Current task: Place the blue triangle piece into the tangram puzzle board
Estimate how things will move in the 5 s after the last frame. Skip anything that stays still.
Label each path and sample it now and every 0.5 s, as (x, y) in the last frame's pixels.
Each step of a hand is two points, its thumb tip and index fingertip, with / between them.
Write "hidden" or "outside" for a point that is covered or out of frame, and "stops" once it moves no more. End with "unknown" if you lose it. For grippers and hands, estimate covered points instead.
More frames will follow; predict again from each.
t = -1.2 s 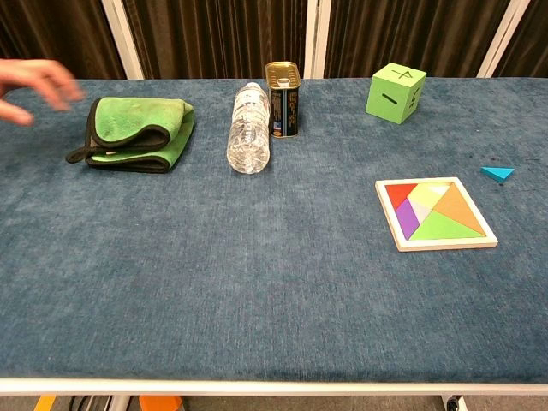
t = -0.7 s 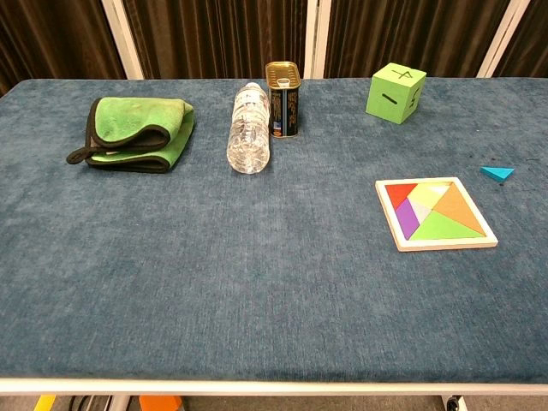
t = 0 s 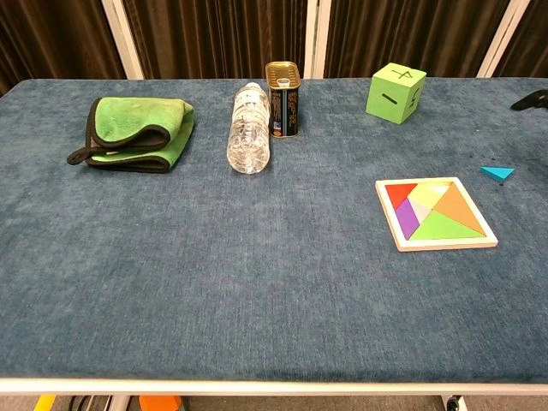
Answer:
blue triangle piece: (497, 173) (497, 173) (497, 173) (497, 173) (499, 175) (494, 165) (482, 159) (449, 181) (441, 182) (438, 183) (436, 184)
black and silver robot hand: (546, 178)/(512, 108) (517, 188)/(476, 131) (506, 188)/(479, 153) (503, 185)/(489, 165) (504, 185)/(493, 167) (498, 176)/(489, 155) (485, 171)/(477, 148) (453, 191)/(443, 171) (445, 193)/(435, 173) (443, 192)/(431, 174) (444, 190)/(430, 172)

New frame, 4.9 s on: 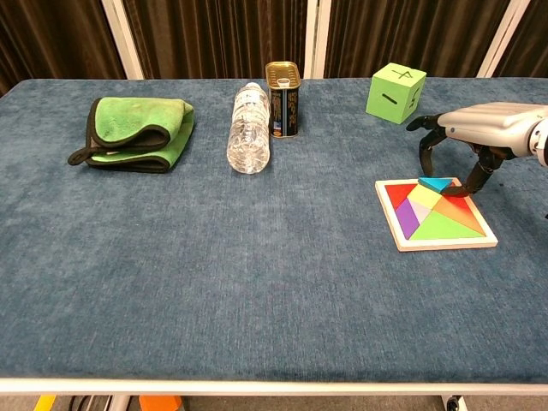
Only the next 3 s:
black and silver robot hand: (442, 192)/(429, 175) (455, 182)/(436, 162) (441, 150)/(421, 154) (434, 147)/(413, 165) (434, 154)/(415, 174) (436, 157)/(420, 178) (492, 122)/(459, 121)

